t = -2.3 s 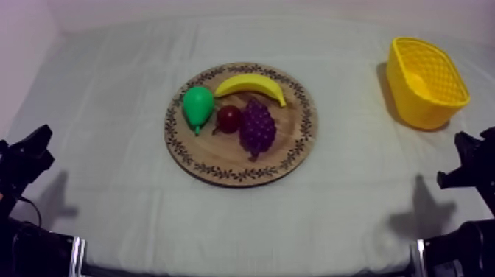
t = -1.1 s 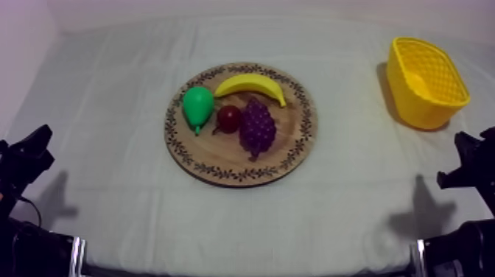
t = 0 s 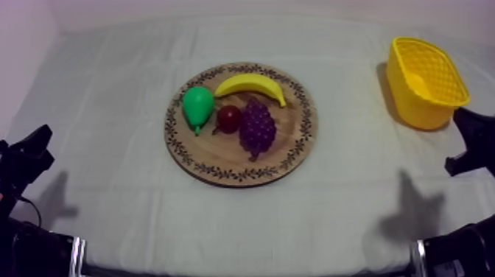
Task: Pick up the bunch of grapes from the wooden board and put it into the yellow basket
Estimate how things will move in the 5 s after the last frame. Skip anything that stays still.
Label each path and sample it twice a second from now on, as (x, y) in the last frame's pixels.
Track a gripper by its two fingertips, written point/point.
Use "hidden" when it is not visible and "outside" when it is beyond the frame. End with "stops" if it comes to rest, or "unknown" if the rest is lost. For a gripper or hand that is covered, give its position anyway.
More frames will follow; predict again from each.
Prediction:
purple bunch of grapes: (258, 128) (258, 128) (258, 128) (258, 128) (258, 128) (258, 128) (258, 128) (258, 129) (260, 127) (267, 117) (315, 56)
robot's right gripper: (462, 117)/(462, 117) (438, 41)/(439, 41) outside (275, 12)/(275, 12) (257, 45)/(258, 45) (239, 61)/(285, 47) (236, 101)/(293, 79) (243, 135)/(290, 111) (238, 139)/(277, 117) (247, 129)/(276, 114) (292, 59)/(325, 46)

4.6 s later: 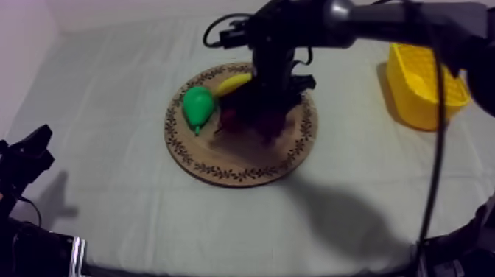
purple bunch of grapes: (268, 115) (334, 45) (423, 5) (461, 34) (443, 63) (434, 75) (424, 85) (421, 90) stops
robot's right gripper: (250, 122)/(280, 106) (310, 39)/(343, 28) outside (449, 33)/(474, 34) (426, 62)/(450, 60) (416, 67)/(442, 66) (417, 60)/(454, 58) (438, 62)/(475, 60) (454, 96)/(488, 92) (454, 138)/(478, 132) (457, 140)/(458, 139)

